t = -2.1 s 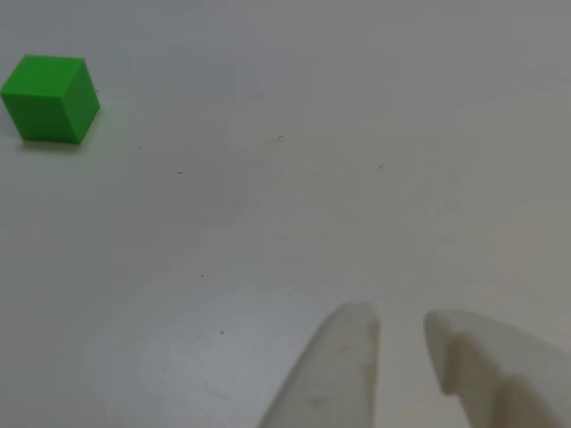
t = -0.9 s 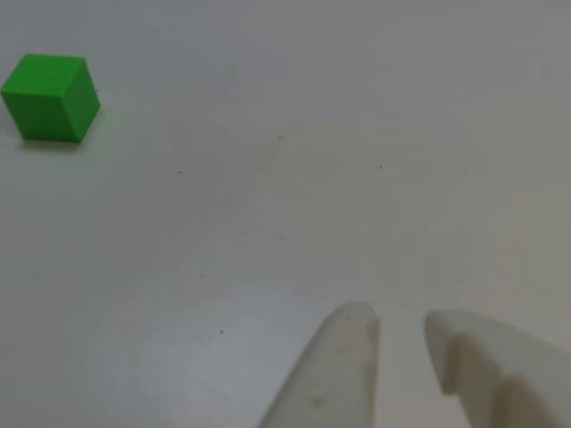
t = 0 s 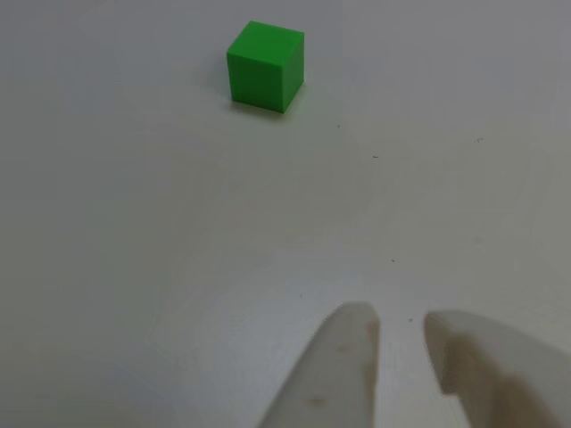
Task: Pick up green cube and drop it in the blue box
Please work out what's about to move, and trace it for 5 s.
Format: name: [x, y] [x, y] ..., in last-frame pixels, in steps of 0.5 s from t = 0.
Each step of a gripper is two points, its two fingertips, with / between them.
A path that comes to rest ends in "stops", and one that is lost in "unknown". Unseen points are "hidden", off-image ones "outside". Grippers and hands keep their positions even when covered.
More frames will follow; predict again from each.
green cube: [266, 66] [260, 134] [254, 202] [287, 247] [380, 257] [447, 275] [455, 272] [451, 264] [447, 258] [449, 263] [459, 291]
white robot gripper: [364, 307]/[433, 316] [364, 307]/[433, 316] [364, 307]/[433, 316] [364, 307]/[433, 316] [364, 307]/[433, 316] [364, 307]/[433, 316] [364, 307]/[475, 313] [364, 307]/[528, 310] [364, 307]/[569, 308] stops

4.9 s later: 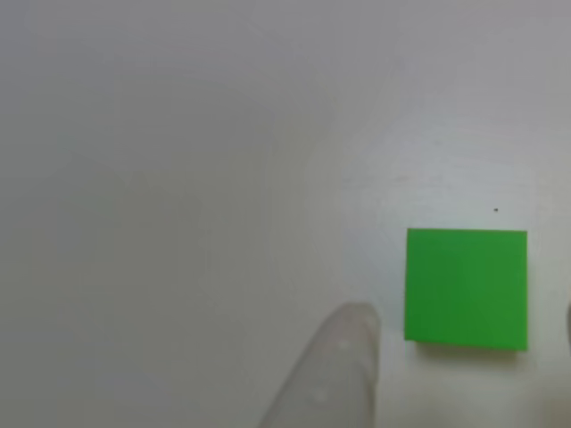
green cube: [466, 288] [434, 302] [356, 298] [494, 257] [524, 326] [542, 350] [542, 352] [542, 352] [535, 349] [500, 333] [471, 320]
white robot gripper: [364, 307]/[569, 308] [364, 307]/[569, 308] [364, 307]/[569, 310] [364, 307]/[569, 312] [364, 307]/[569, 312] [364, 307]/[569, 312] [364, 307]/[569, 312] [364, 307]/[569, 312] [364, 307]/[569, 312] [362, 307]/[558, 310] [361, 307]/[549, 309]

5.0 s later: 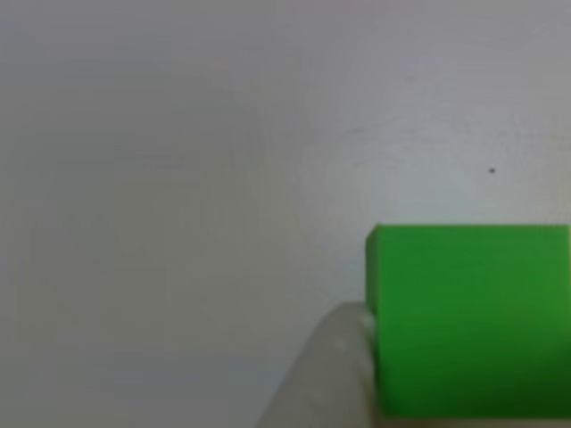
green cube: [471, 320] [471, 320] [471, 320] [471, 321] [471, 321] [471, 321] [471, 321] [471, 322] [471, 322] [471, 322] [419, 328]

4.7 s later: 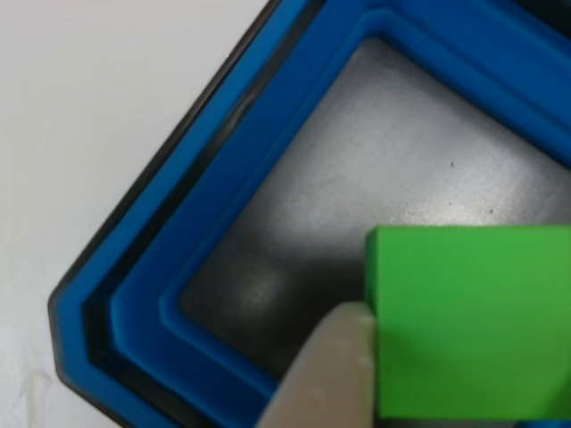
green cube: [471, 322] [384, 332] [312, 349] [307, 342] [308, 249] [315, 139] [363, 129] [410, 119] hidden hidden hidden
white robot gripper: [361, 307]/[549, 309] [363, 307]/[561, 309] [364, 307]/[569, 310] [364, 307]/[555, 310] [364, 307]/[507, 310] [364, 307]/[426, 317] stops

